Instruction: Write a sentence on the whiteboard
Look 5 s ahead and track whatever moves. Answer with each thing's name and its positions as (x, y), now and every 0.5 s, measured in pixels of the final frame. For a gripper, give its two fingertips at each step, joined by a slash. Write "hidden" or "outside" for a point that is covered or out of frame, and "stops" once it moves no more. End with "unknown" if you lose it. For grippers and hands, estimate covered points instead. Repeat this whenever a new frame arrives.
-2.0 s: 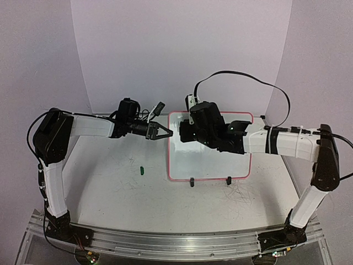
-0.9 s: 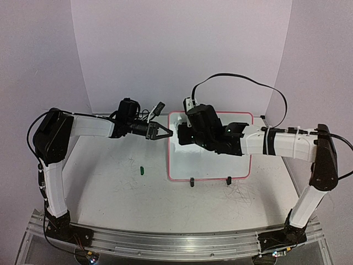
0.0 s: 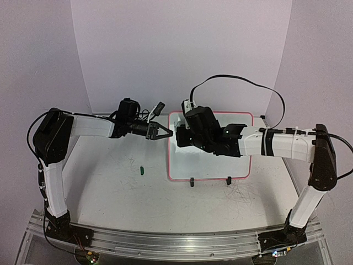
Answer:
whiteboard marker: (183, 129) (184, 134) (190, 133) (187, 135) (187, 134) (187, 131) (187, 132) (187, 134) (187, 136) stops
right gripper: (179, 128)/(178, 131) (180, 132)/(179, 135) (187, 131)/(185, 134) (184, 132)/(183, 135) (185, 131)/(184, 134) (185, 129)/(183, 132) (184, 130)/(183, 133) (184, 132)/(182, 134) (184, 133)/(182, 136) (184, 135)/(183, 138) (186, 135)/(185, 138)

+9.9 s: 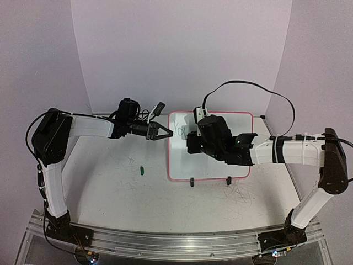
whiteboard marker: (192, 137) (193, 138) (194, 138) (195, 136) (196, 133) (196, 134) (196, 137) (197, 137) (202, 132) stops
right gripper: (189, 135)/(188, 138) (190, 135)/(189, 138) (191, 135)/(190, 138) (192, 134)/(191, 137) (193, 131)/(191, 134) (193, 131)/(192, 135) (194, 134)/(192, 137) (195, 135)/(194, 137) (200, 129)/(199, 132) stops

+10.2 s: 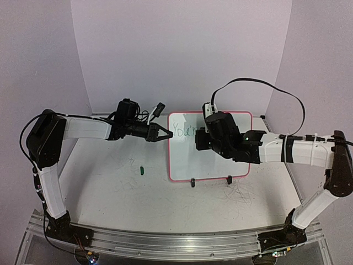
whiteboard marker: (201, 133) (205, 134) (206, 134) (207, 133) (207, 133) (206, 133) (204, 135) (205, 138) (208, 138) (212, 137) (216, 135)
right gripper: (199, 130)/(197, 134) (202, 132)/(201, 135) (203, 132)/(202, 135) (204, 131)/(202, 134) (205, 131)/(203, 134) (203, 131)/(201, 134) (202, 133)/(200, 136) (201, 136)/(200, 139) (205, 135)/(204, 139) (210, 134)/(208, 137) (214, 133)/(213, 136)

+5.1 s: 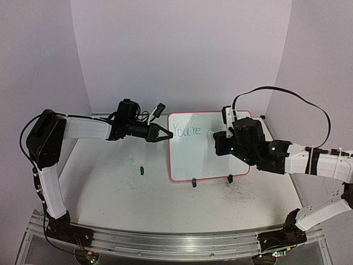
whiteboard marker: (217, 135) (219, 135) (219, 134) (218, 133) (216, 132) (215, 132) (214, 135) (216, 133) (218, 129) stops
right gripper: (215, 133)/(213, 136) (216, 132)/(215, 135) (217, 132)/(215, 135) (215, 131)/(214, 134) (214, 129)/(212, 132) (212, 129)/(210, 132) (211, 133)/(210, 136) (213, 130)/(211, 133) (215, 127)/(213, 130) stops

